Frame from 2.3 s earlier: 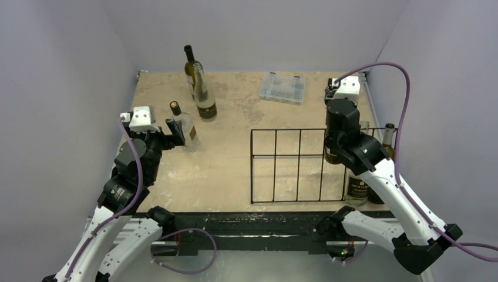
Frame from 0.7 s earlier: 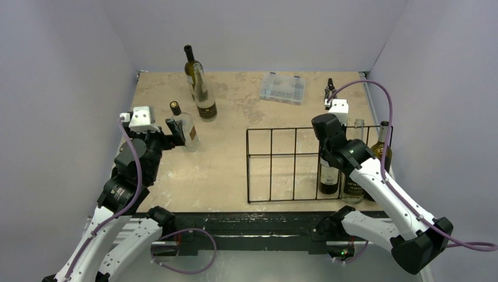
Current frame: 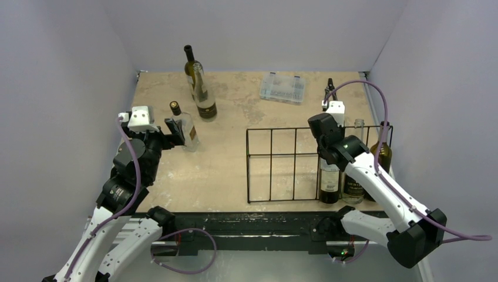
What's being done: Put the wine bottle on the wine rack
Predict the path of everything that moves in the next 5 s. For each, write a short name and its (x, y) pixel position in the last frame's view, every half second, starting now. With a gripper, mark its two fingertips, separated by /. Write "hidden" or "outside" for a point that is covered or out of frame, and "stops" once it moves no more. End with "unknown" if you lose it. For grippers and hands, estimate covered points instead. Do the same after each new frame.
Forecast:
square clear bottle with black cap: (184, 129) (184, 129) (184, 129) (184, 129) (184, 129) (184, 129) (184, 129) (184, 129) (186, 131) (188, 130) (194, 130)
robot's left gripper: (153, 122)/(180, 120) (153, 122)/(180, 120) (153, 122)/(180, 120) (151, 119)/(180, 116) (127, 90)/(160, 83) (141, 102)/(169, 92) (156, 118)/(178, 105) (165, 116)/(182, 107) (170, 113)/(177, 110) (173, 112)/(179, 109) (176, 112)/(183, 109)
robot's right gripper: (327, 140)/(335, 140) (322, 142)/(341, 143) (316, 133)/(341, 135) (308, 123)/(335, 123) (285, 106)/(309, 104) (255, 105)/(277, 101) (265, 104)/(288, 100) (266, 108)/(289, 103) (265, 114)/(288, 109) (259, 117)/(281, 112) (217, 128)/(239, 115)

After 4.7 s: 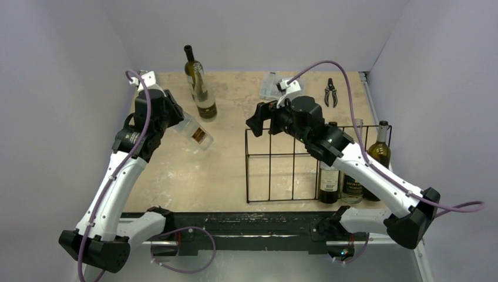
square clear bottle with black cap: (189, 128) (194, 130) (196, 129) (198, 129) (200, 130) (205, 129) (227, 114) (286, 129) (304, 155) (305, 165) (304, 166)
robot's left gripper: (173, 111)/(180, 108) (174, 113)/(180, 110) (176, 112)/(182, 109) (177, 114)/(182, 110) (177, 108)/(190, 98) (157, 99)/(178, 88) (132, 103)/(156, 88) (143, 103)/(166, 90) (148, 102)/(170, 90) stops
robot's right gripper: (247, 121)/(269, 114) (199, 130)/(221, 114) (185, 137)/(203, 118) (186, 136)/(199, 122) (190, 137)/(203, 123) (195, 130)/(210, 117) (218, 113)/(237, 102) (276, 131)/(297, 126) (294, 154)/(314, 153) (296, 163)/(315, 164) (295, 163)/(313, 164)

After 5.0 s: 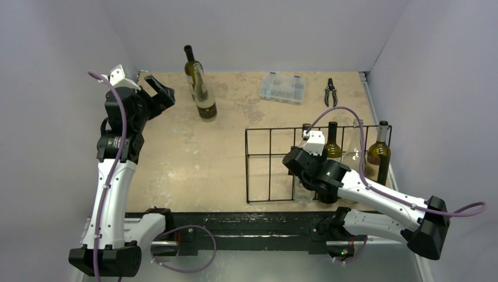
robot's left gripper: (150, 102)/(172, 90) (150, 103)/(170, 90) (151, 102)/(169, 89) (152, 102)/(170, 89) (152, 102)/(170, 89) (152, 102)/(170, 89) (153, 101)/(171, 88) (164, 98)/(181, 86) (186, 99)/(204, 94) (188, 102)/(210, 102) (187, 74)/(208, 72)
robot's right gripper: (295, 163)/(313, 164) (295, 162)/(313, 163) (295, 165)/(313, 167) (294, 165)/(313, 167) (292, 167)/(314, 170) (291, 162)/(316, 166) (289, 149)/(313, 151) (284, 149)/(307, 149) (283, 152)/(306, 147) (286, 156)/(307, 148) (284, 157)/(305, 148)

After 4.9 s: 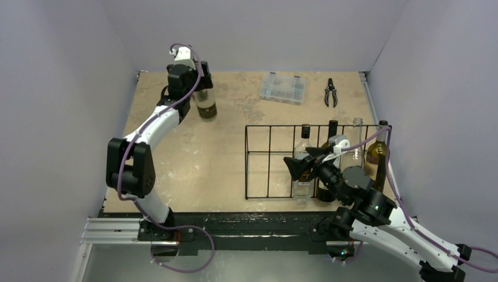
clear wine bottle with dark label: (203, 94) (202, 95) (195, 119) (191, 135) (201, 138) (207, 140) (211, 142) (213, 144) (219, 149) (233, 152) (256, 153)
robot's left gripper: (187, 76)/(209, 75) (193, 72)/(201, 71) (189, 91)/(197, 91) (182, 106)/(190, 106) (192, 107)/(199, 107) (200, 108)/(206, 109) (203, 108)/(209, 109) (203, 107)/(210, 108) (192, 98)/(209, 101) (169, 95)/(190, 96) (173, 98)/(194, 97)
robot's right gripper: (284, 157)/(305, 148) (283, 157)/(304, 148) (282, 157)/(303, 148) (275, 151)/(297, 142) (239, 142)/(258, 130) (198, 144)/(217, 129) (194, 147)/(214, 132) (195, 146)/(213, 132) (205, 154)/(223, 141) (217, 158)/(235, 145) (243, 157)/(263, 146)

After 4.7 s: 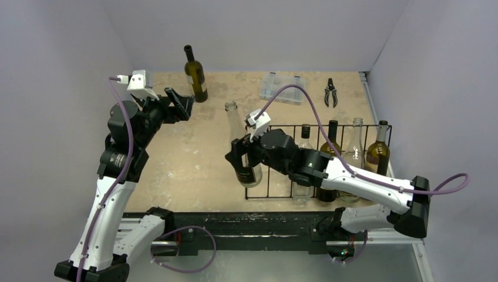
clear wine bottle with dark label: (244, 149) (267, 157) (278, 162) stops
robot's left gripper: (172, 97)/(192, 97) (175, 98)/(195, 97) (179, 99)/(198, 98) (181, 99)/(200, 98) (181, 99)/(200, 98) (181, 99)/(200, 98) (182, 99)/(200, 98) (182, 99)/(200, 98) (183, 100)/(201, 98) (184, 100)/(202, 98) (190, 102)/(207, 99)
robot's right gripper: (228, 154)/(247, 142) (255, 160)/(276, 152) (266, 163)/(288, 161) (268, 166)/(290, 164) (267, 165)/(288, 165) (268, 164)/(290, 165) (268, 164)/(290, 165) (269, 163)/(292, 164) (268, 157)/(293, 158) (267, 149)/(293, 147) (278, 147)/(304, 144)

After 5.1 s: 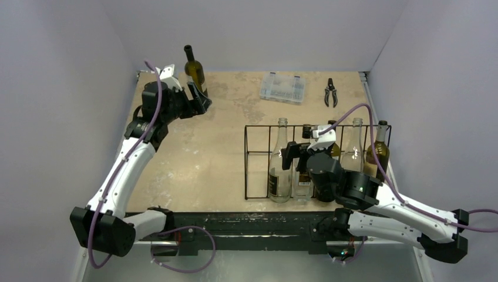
olive green wine bottle: (195, 76) (195, 76) (195, 76) (195, 76) (195, 76) (183, 91) (176, 122) (205, 158) (229, 173) (247, 174) (253, 167)
robot's left gripper: (193, 104)/(210, 101) (191, 105)/(210, 102) (181, 75)/(203, 71) (176, 56)/(194, 51) (184, 57)/(190, 57) (175, 71)/(181, 70) (160, 99)/(168, 98) (192, 131)/(198, 131) (224, 145)/(229, 145) (245, 147)/(251, 148) (252, 140)/(258, 141)
robot's right gripper: (283, 149)/(308, 146) (291, 157)/(315, 152) (290, 156)/(313, 151) (292, 149)/(316, 145) (292, 150)/(315, 146) (295, 149)/(318, 145) stops

